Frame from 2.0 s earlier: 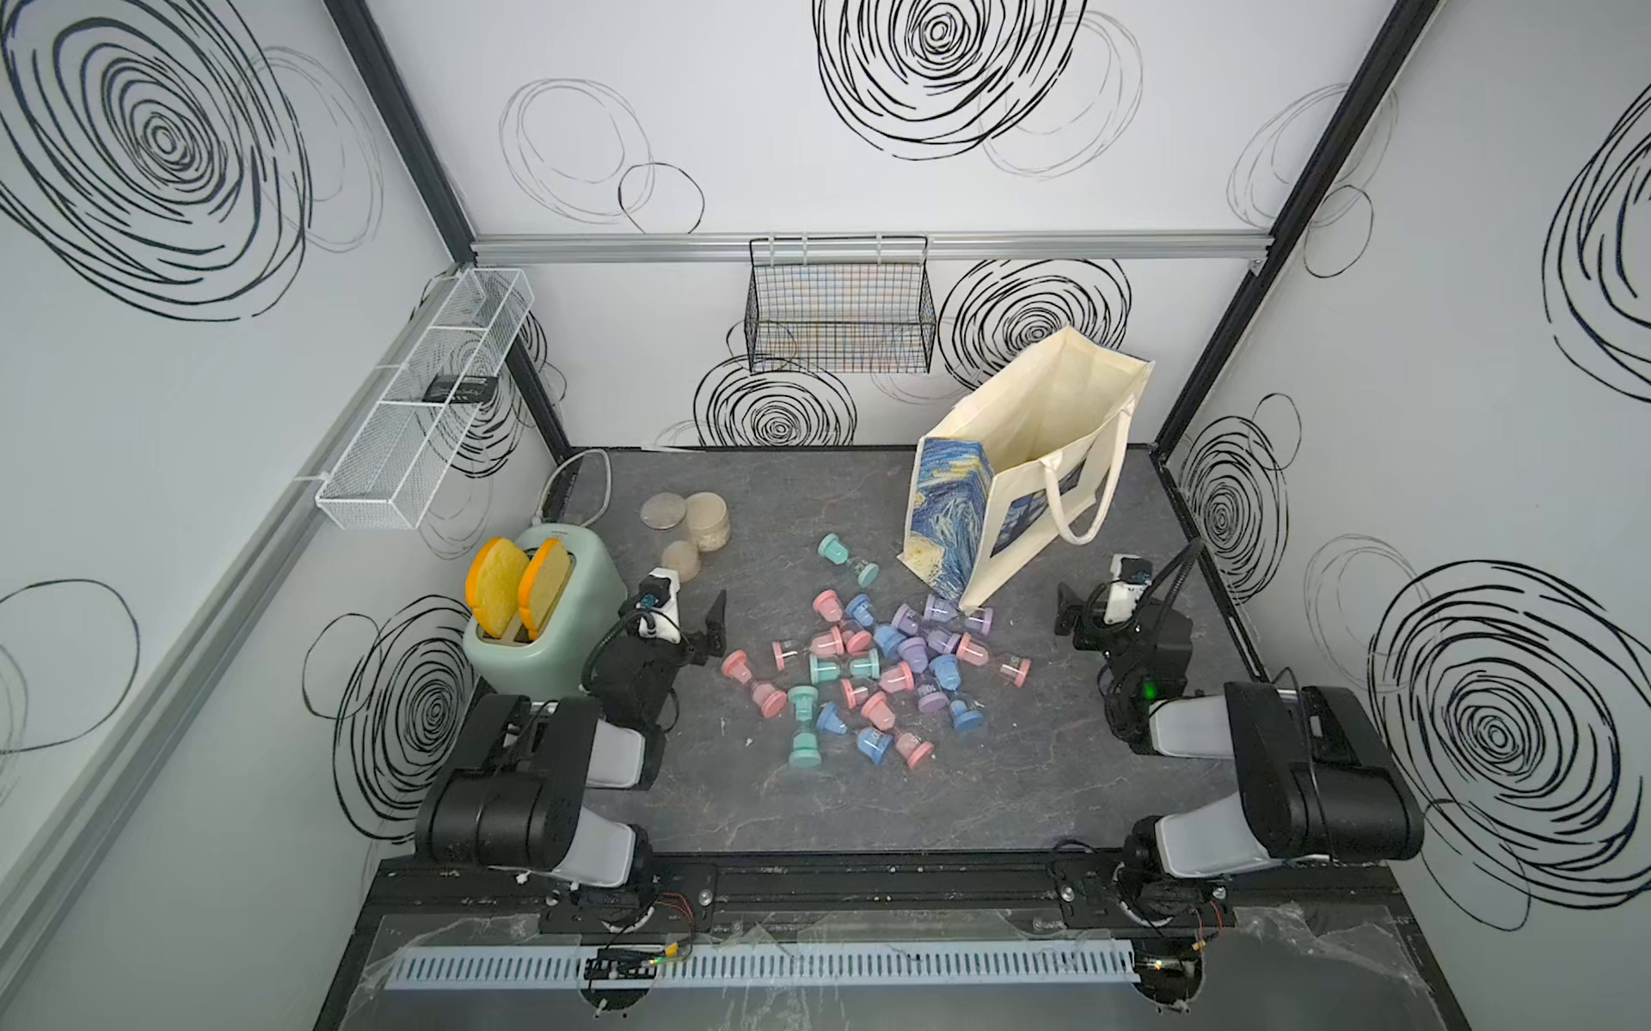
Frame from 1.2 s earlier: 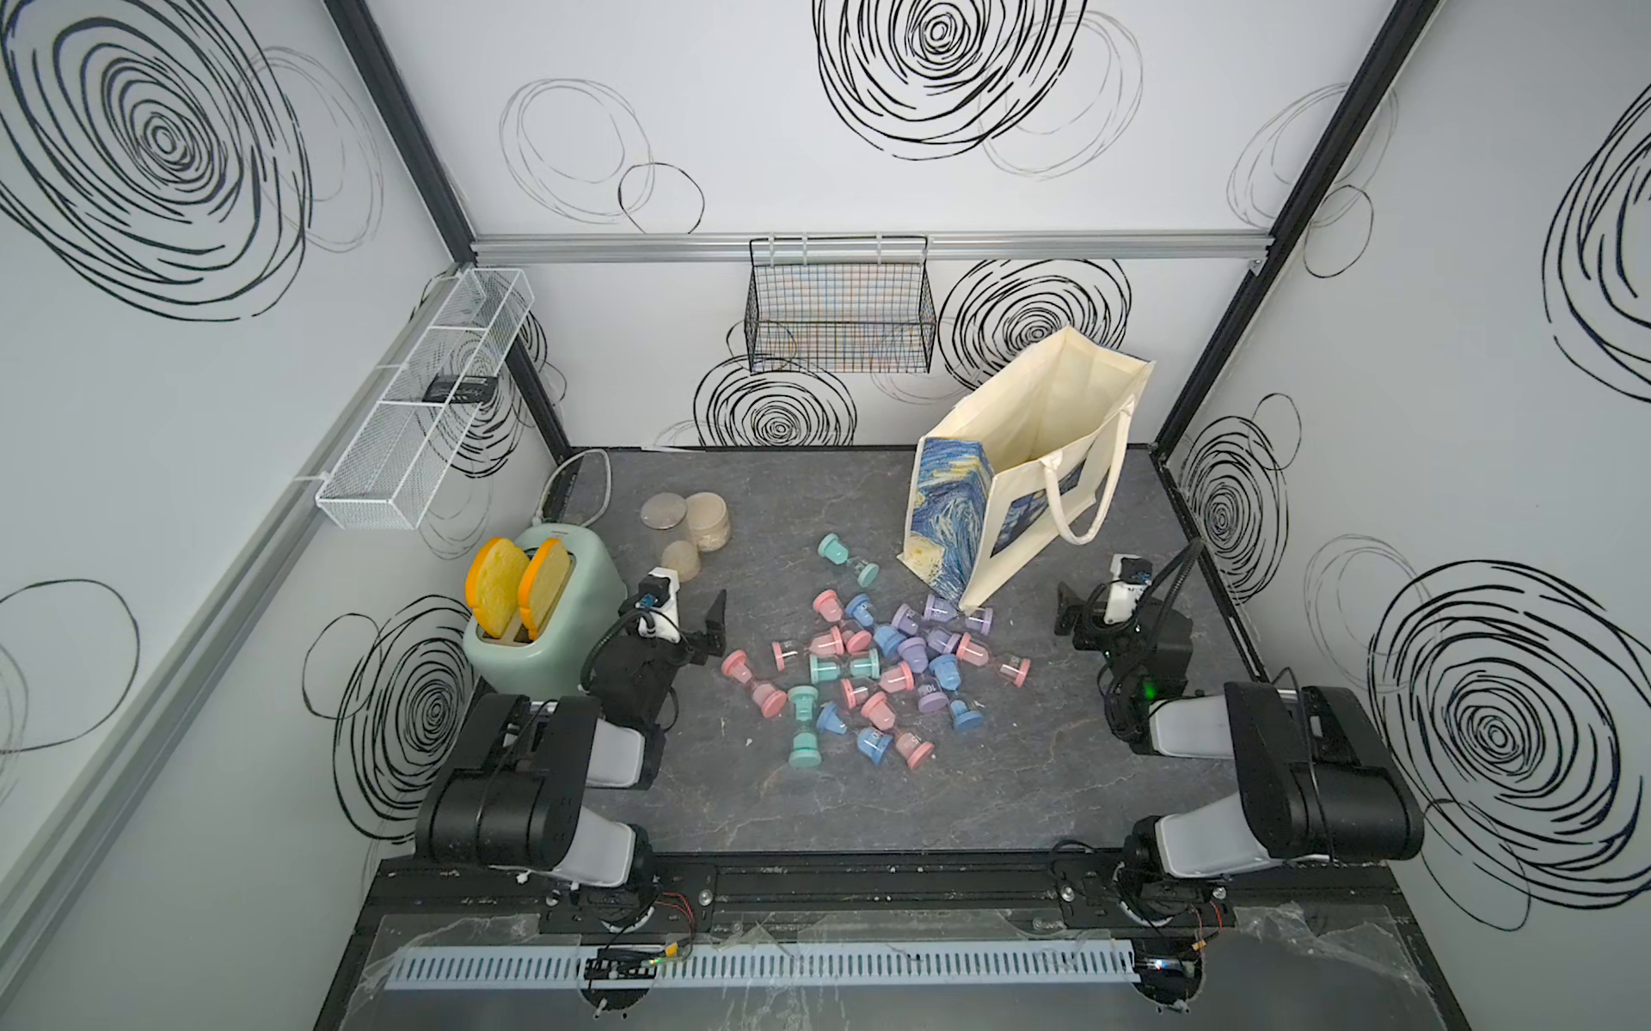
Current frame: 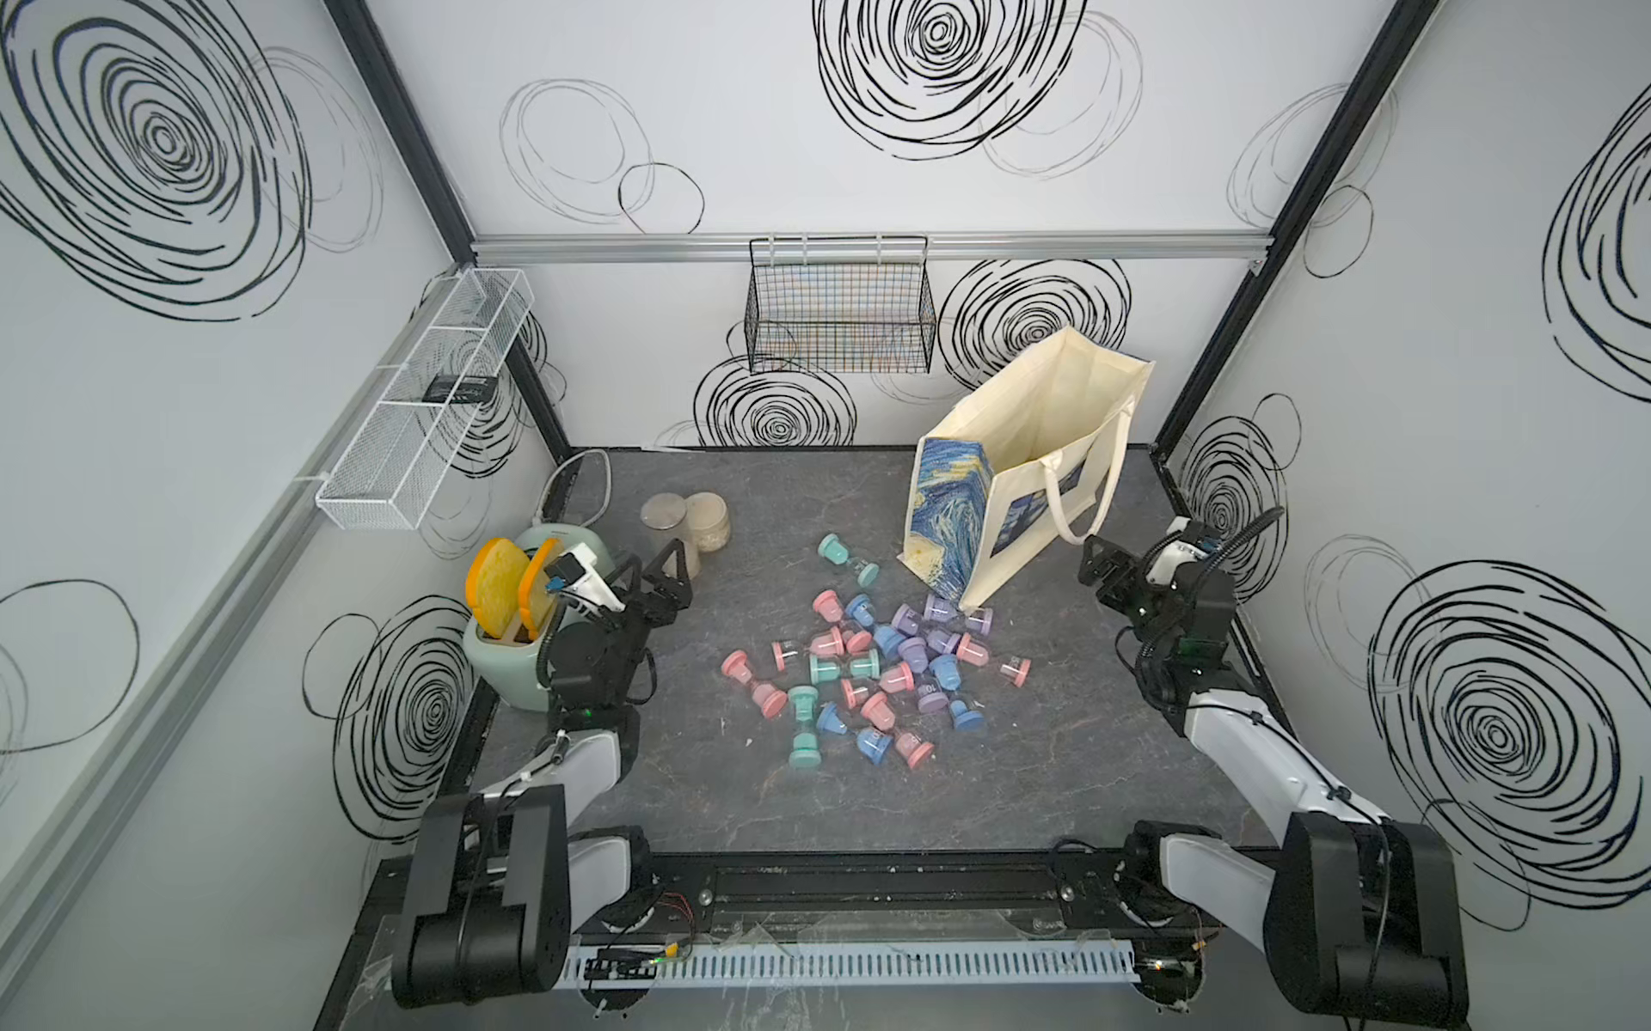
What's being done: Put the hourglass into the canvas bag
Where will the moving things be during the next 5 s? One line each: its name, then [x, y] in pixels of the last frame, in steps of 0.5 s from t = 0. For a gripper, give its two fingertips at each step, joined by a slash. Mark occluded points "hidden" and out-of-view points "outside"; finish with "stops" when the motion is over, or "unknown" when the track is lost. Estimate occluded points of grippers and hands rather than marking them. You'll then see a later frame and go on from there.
pink hourglass: [993, 660] [993, 660] [993, 660] [992, 661] [988, 666] [986, 669] [985, 670] [997, 662] [1036, 620] [1094, 510] [1068, 412]
left gripper: [678, 539]/[632, 557] [756, 528]/[715, 546] [810, 580]/[782, 588] [836, 598]/[808, 600] [840, 598]/[814, 597] [850, 596]/[820, 594] [855, 594]/[824, 591] [857, 586]/[825, 584] [863, 560]/[829, 560] [882, 510]/[843, 513] [918, 474]/[882, 477]
right gripper: [1089, 536]/[1109, 549] [991, 590]/[1014, 572] [973, 634]/[996, 608] [971, 668]/[989, 637] [966, 684]/[982, 654] [973, 691]/[990, 662] [977, 693]/[995, 671] [987, 686]/[1006, 668] [1021, 644]/[1045, 630] [1068, 536]/[1099, 531] [1047, 438]/[1076, 430]

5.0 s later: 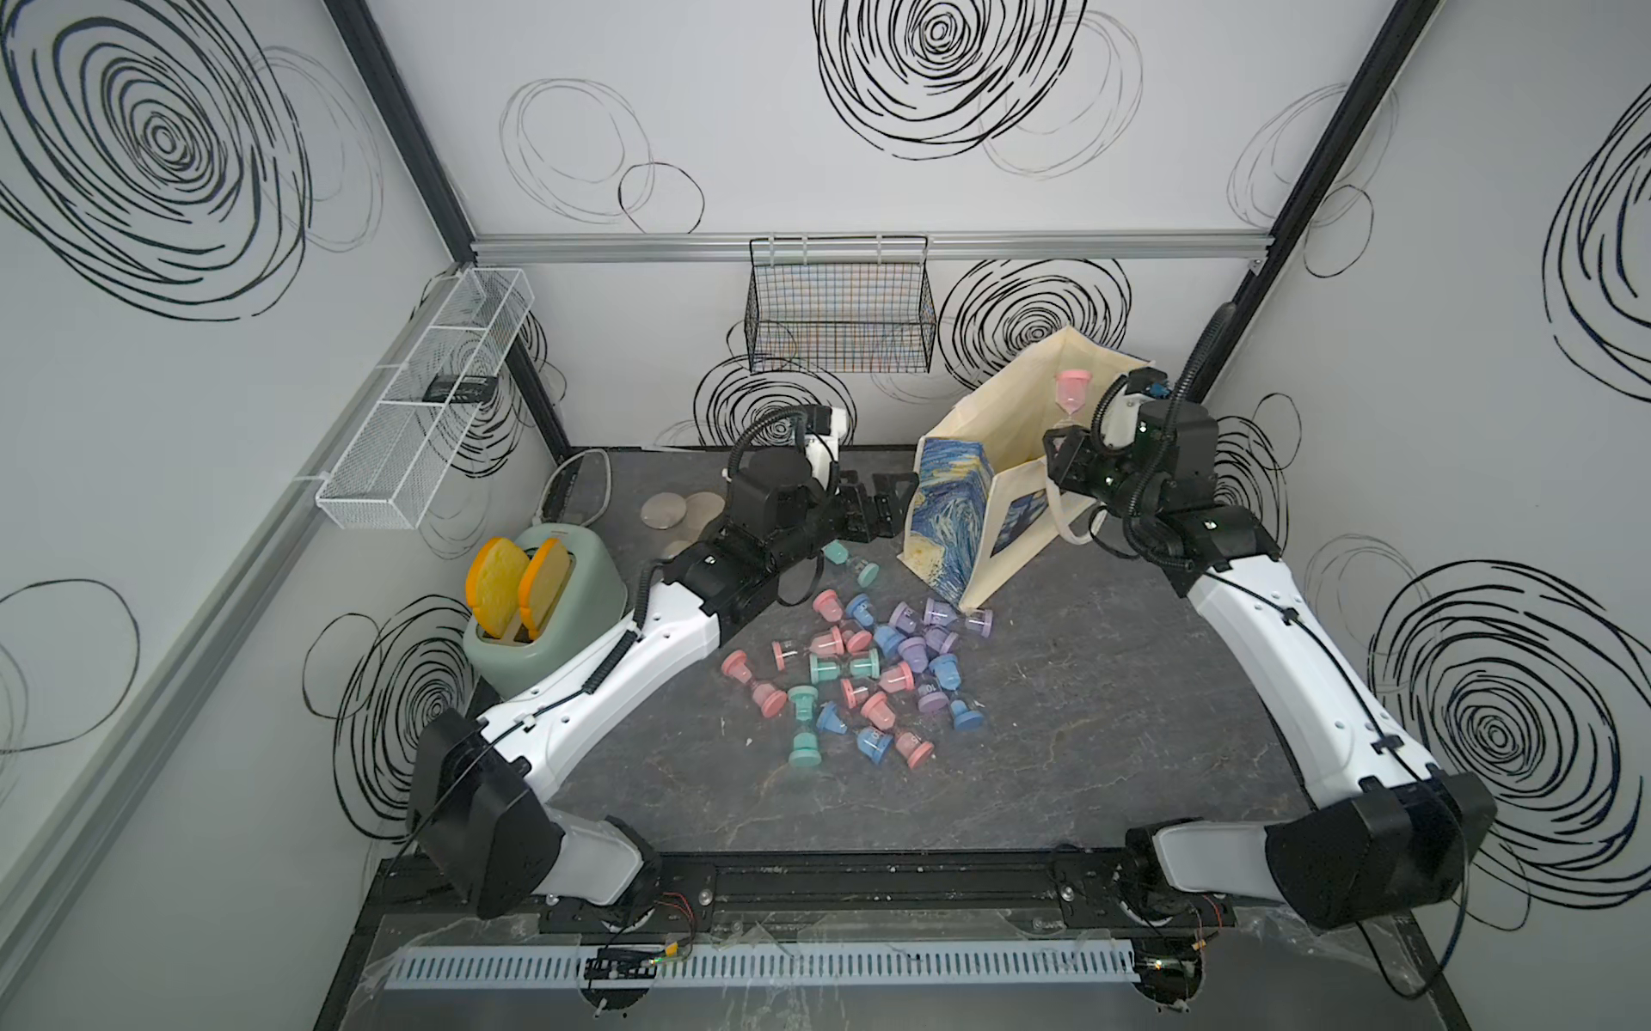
pink hourglass: [1068, 412] [1053, 392] [1051, 429] [1050, 454] hidden hidden hidden hidden hidden hidden hidden
left gripper: [918, 474]/[882, 477] [952, 477]/[916, 477] [972, 475]/[936, 473] [986, 471]/[950, 468] [981, 468]/[947, 465] [967, 462]/[932, 460] [940, 450]/[903, 451] [893, 478]/[852, 480] [872, 546]/[833, 545] [879, 578]/[843, 576] [876, 581]/[842, 578]
right gripper: [1047, 438]/[1076, 430] [1032, 410]/[1060, 402] [1037, 450]/[1062, 438] [1031, 474]/[1055, 461] [1017, 474]/[1040, 461] [998, 469]/[1022, 454] [971, 454]/[996, 436] [951, 518]/[977, 499] [951, 657]/[979, 637] [953, 700]/[979, 680] [949, 709]/[975, 693]

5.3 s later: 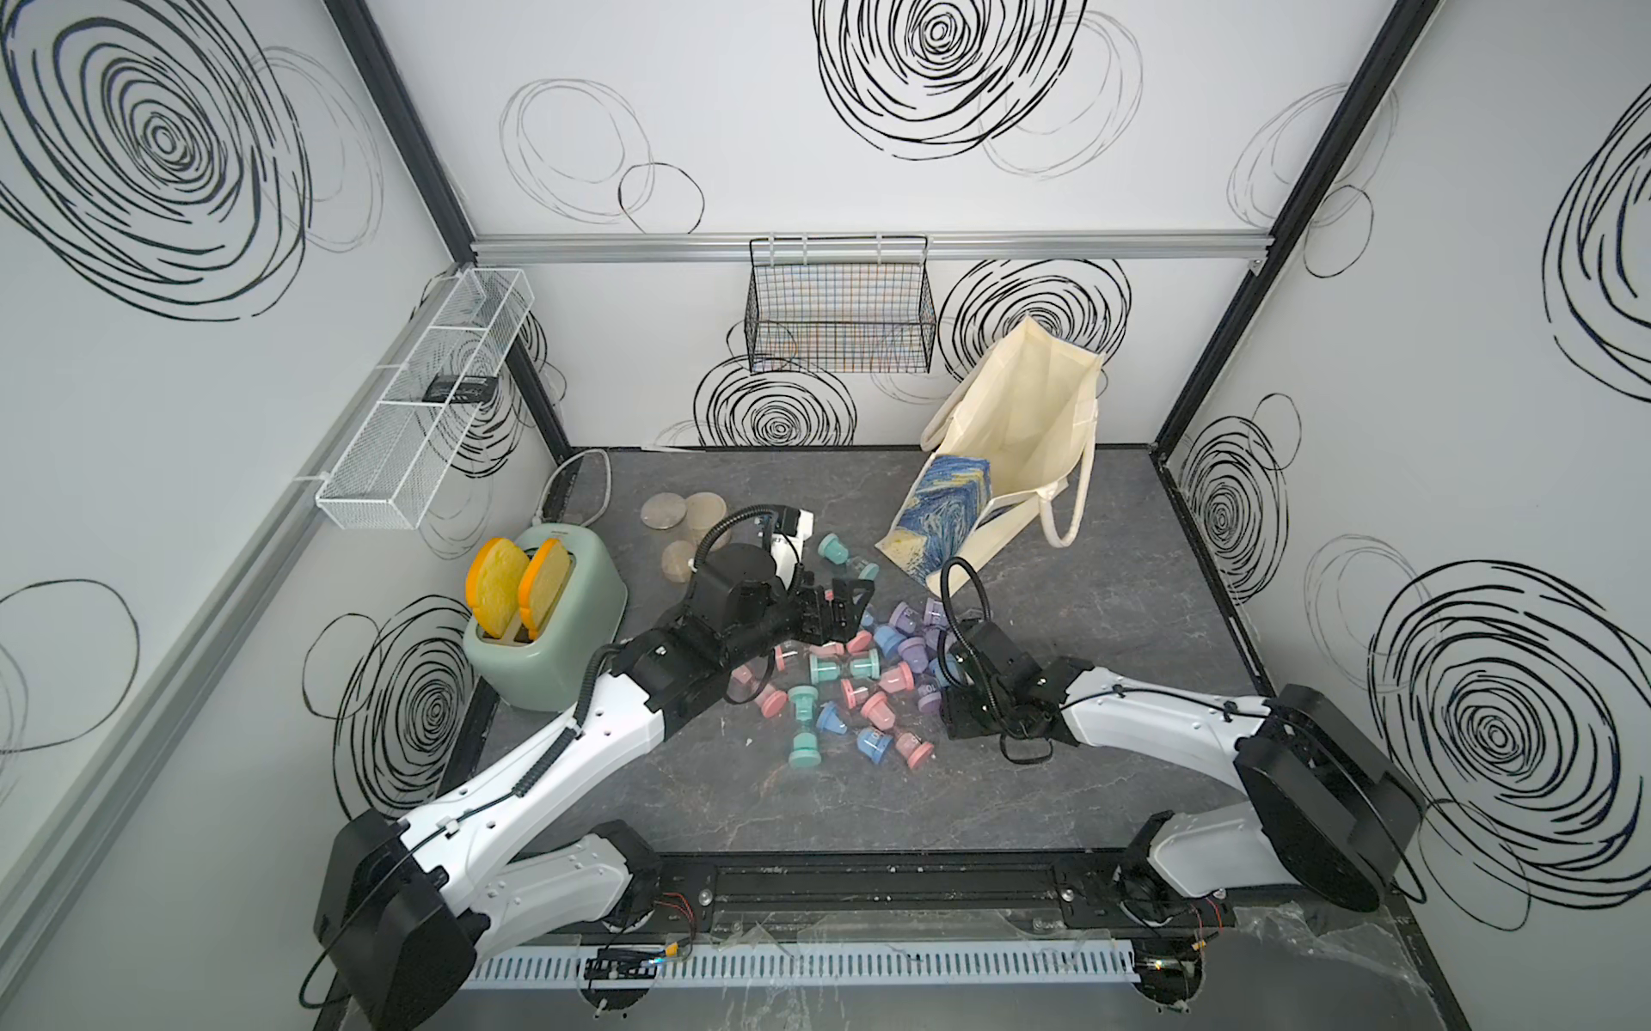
blue hourglass: [954, 693] [957, 691] [973, 680] [993, 610] [1026, 490] hidden hidden hidden hidden hidden hidden
left gripper: [875, 583]/[841, 580] [870, 576]/[837, 573] [869, 571]/[834, 569] [876, 540]/[838, 542] [904, 497]/[864, 501] [927, 480]/[887, 481] [938, 476]/[898, 475] [940, 468]/[901, 467] [928, 453]/[889, 454] [903, 469]/[863, 472] [858, 524]/[817, 528]
right gripper: [947, 714]/[973, 701] [949, 710]/[970, 699] [963, 699]/[985, 686] [976, 628]/[1004, 617] [1003, 508]/[1033, 499] [1014, 453]/[1042, 444] [1006, 449]/[1032, 437] [999, 436]/[1025, 423] [996, 412]/[1021, 397] [980, 423]/[1007, 408] [931, 536]/[960, 520]

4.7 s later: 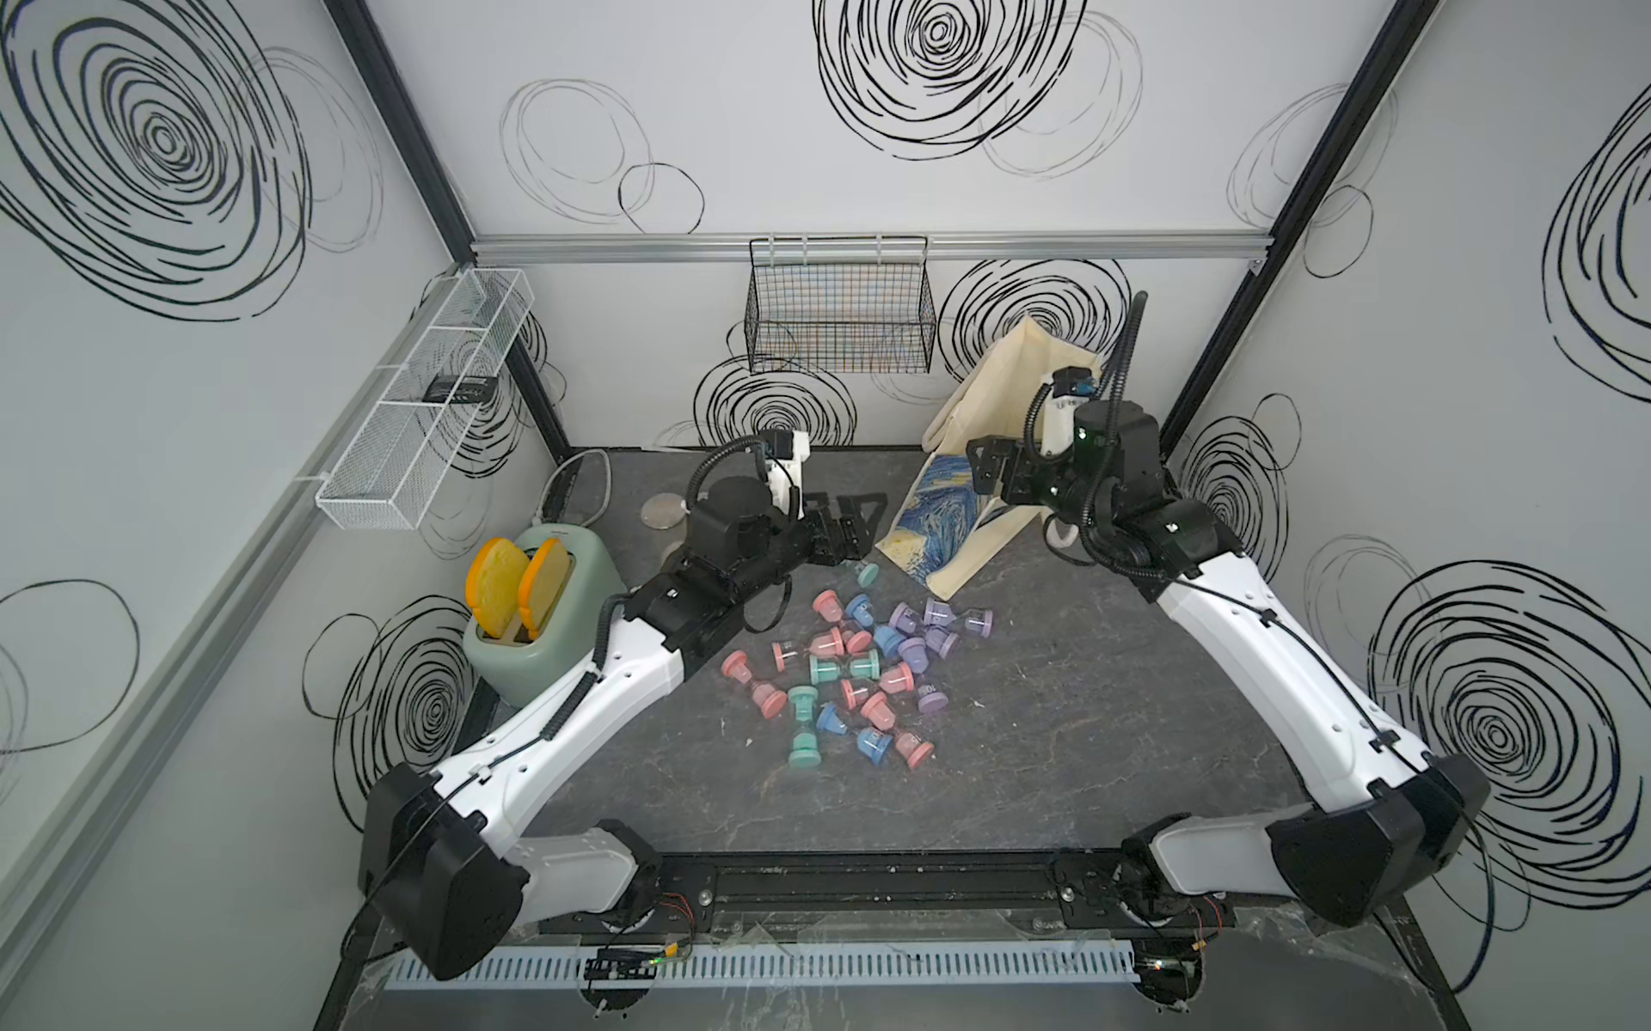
pink hourglass: [895, 729] [895, 729] [895, 729] [895, 729] [895, 729] [898, 727] [900, 719] [931, 654] [985, 533] [1036, 436] [1029, 436]
left gripper: [885, 495]/[843, 497] [840, 544]/[798, 549] [829, 571]/[788, 573] [831, 586]/[790, 583] [831, 588]/[792, 585] [833, 585]/[792, 585] [833, 580]/[792, 580] [831, 560]/[789, 563] [839, 527]/[796, 531] [879, 500]/[836, 502] [903, 500]/[860, 500]
right gripper: [967, 448]/[996, 436] [907, 595]/[936, 577] [894, 709]/[920, 688] [901, 753]/[925, 731] [898, 753]/[921, 735] [898, 750]/[918, 735] [903, 742]/[921, 727] [927, 686]/[949, 669] [971, 568]/[1001, 555] [1016, 465]/[1044, 455] [1012, 459]/[1038, 449]

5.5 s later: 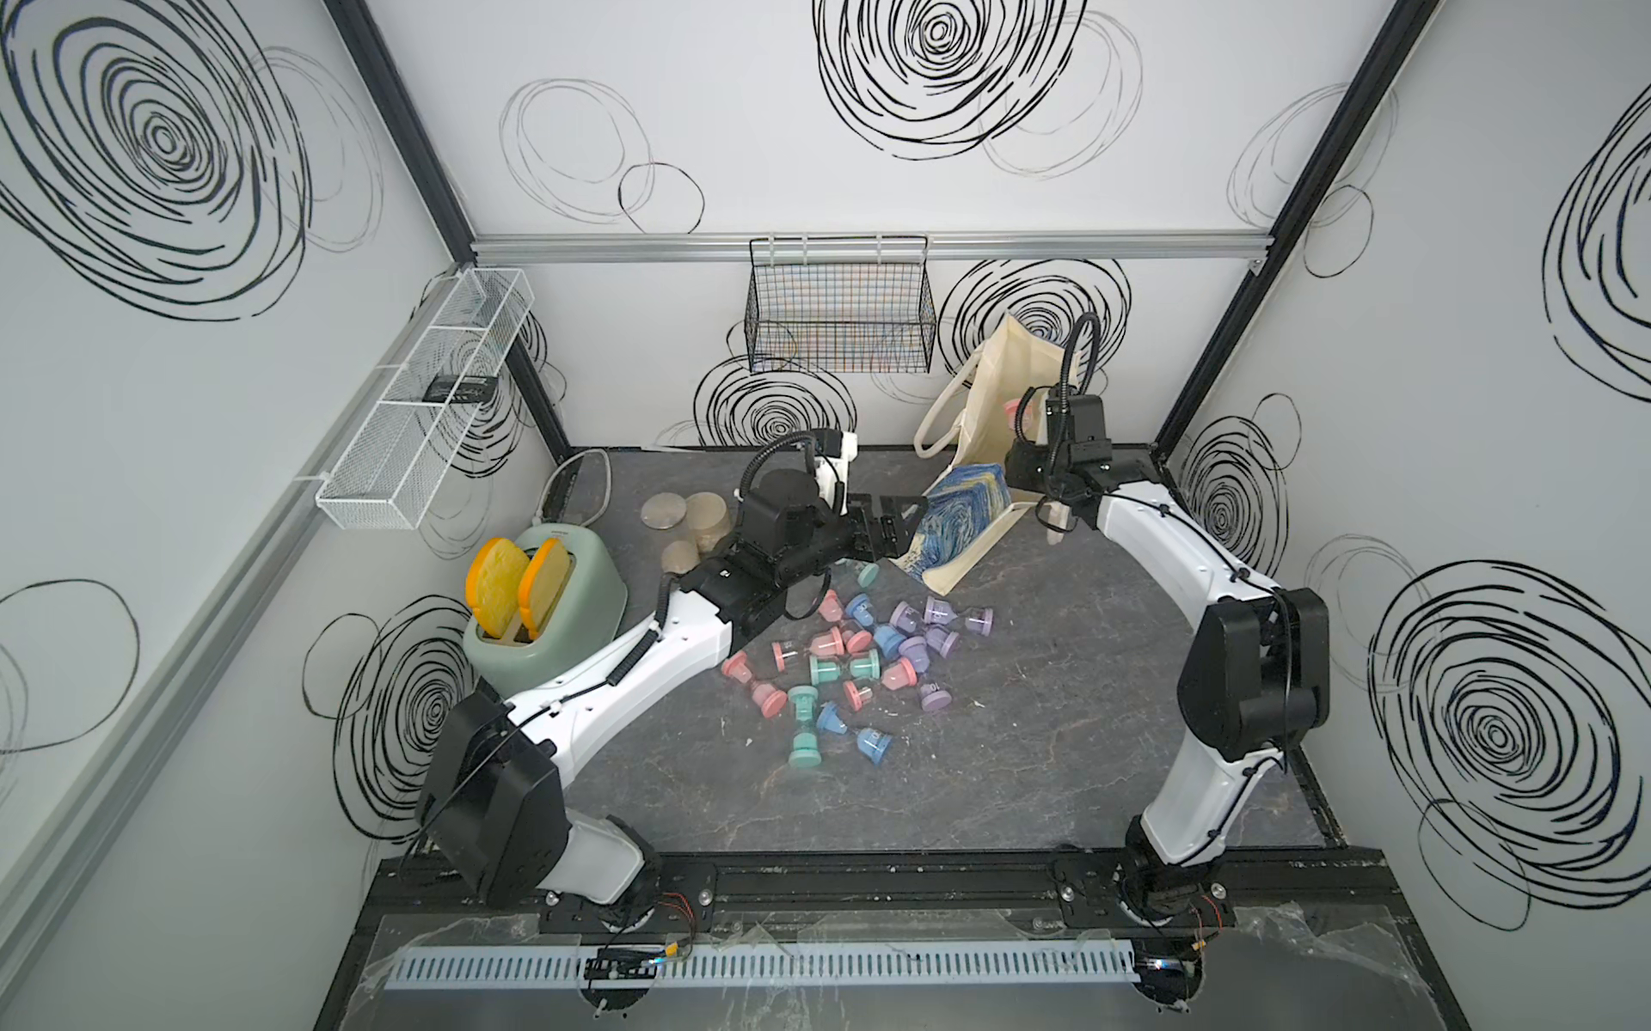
purple hourglass: [924, 675] [924, 675] [924, 675] [924, 675] [924, 675] [924, 675] [924, 675] [924, 675] [925, 673] [930, 657] [939, 624]
left gripper: [926, 500]/[885, 497] [918, 495]/[877, 495] [905, 486]/[863, 488] [888, 491]/[844, 495] [866, 545]/[823, 547] [854, 583]/[813, 581] [852, 587]/[813, 584] [851, 590]/[813, 588] [848, 587]/[808, 585] [843, 574]/[801, 573] [841, 554]/[797, 557]
right gripper: [1009, 454]/[1032, 443] [998, 446]/[1024, 425] [991, 434]/[1016, 412] [974, 441]/[1000, 423] [927, 590]/[955, 571] [920, 681]/[946, 659] [917, 686]/[942, 669] [913, 691]/[939, 678] [917, 688]/[937, 675] [922, 670]/[943, 657] [931, 637]/[952, 624]

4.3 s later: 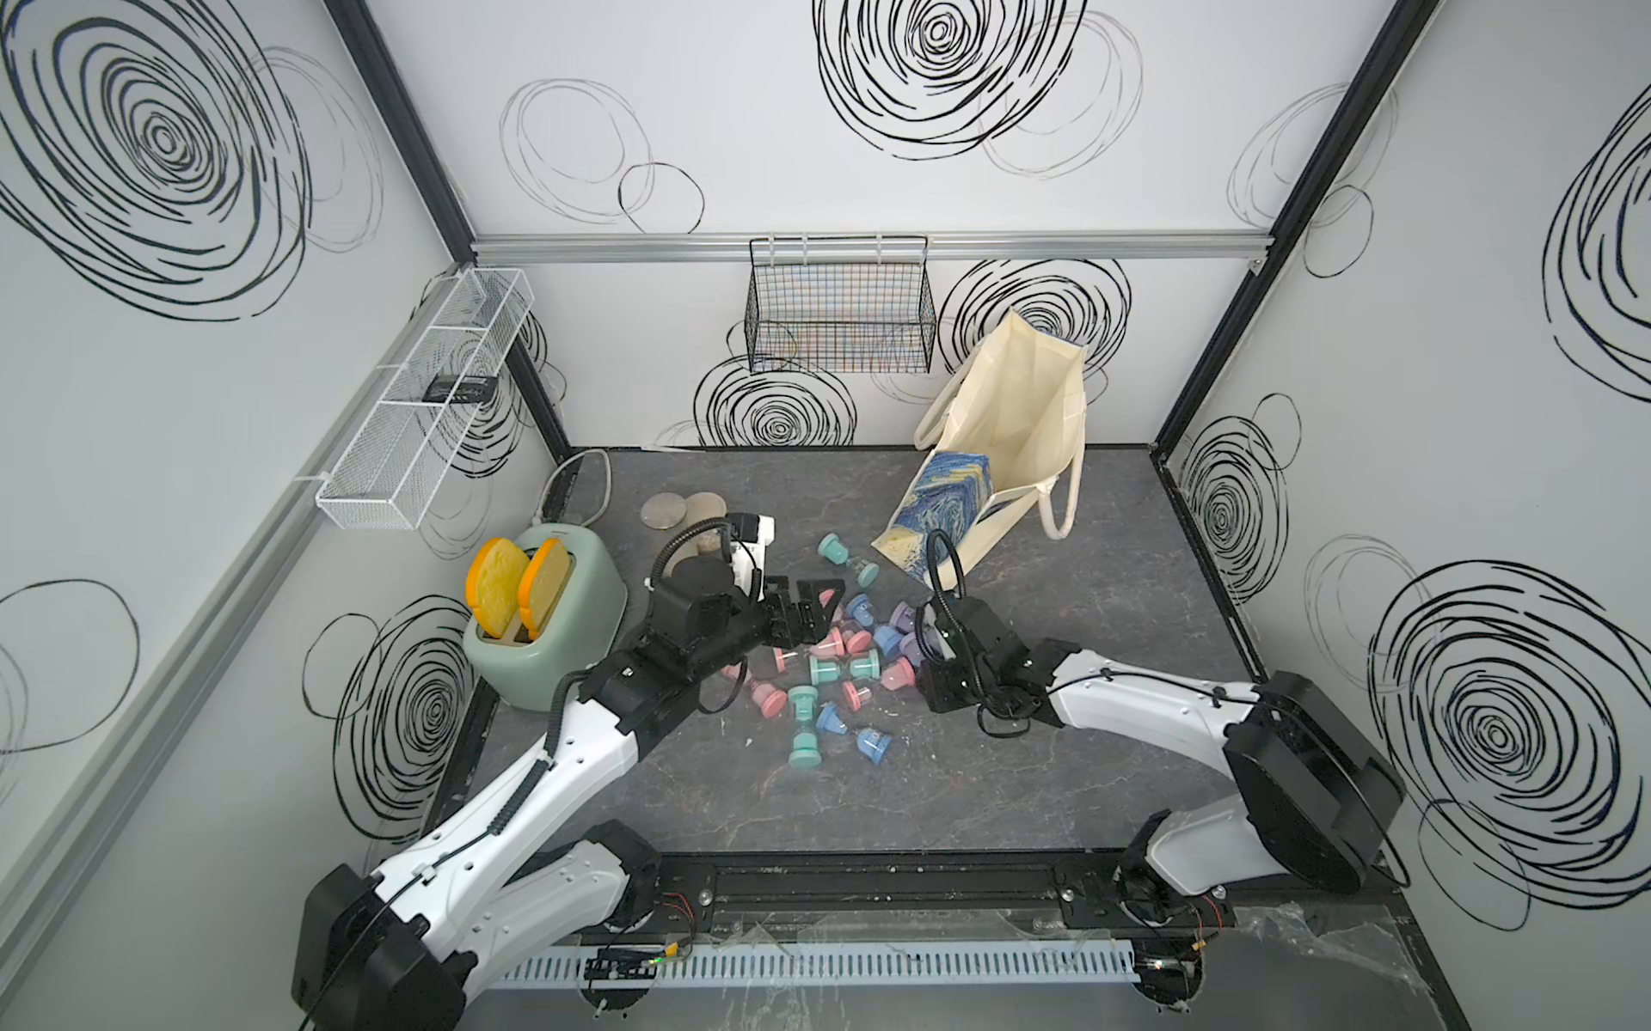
purple hourglass: [926, 670] [935, 637] [954, 550] [1007, 460] [1022, 438] [1019, 458] hidden hidden hidden hidden hidden
left gripper: [843, 583]/[802, 580] [842, 562]/[799, 563] [847, 534]/[803, 538] [892, 518]/[848, 518] [934, 518]/[890, 513] [931, 508]/[890, 506] [927, 502]/[886, 501] [913, 492]/[872, 492] [870, 522]/[827, 527] [839, 568]/[797, 571] [821, 592]/[780, 594]
right gripper: [918, 683]/[939, 670] [928, 650]/[948, 637] [948, 564]/[970, 551] [995, 471]/[1020, 459] [1009, 448]/[1032, 436] [1006, 465]/[1029, 450] [988, 454]/[1013, 433] [970, 436]/[996, 418] [951, 496]/[979, 482] [920, 625]/[946, 604] [876, 721]/[902, 697]

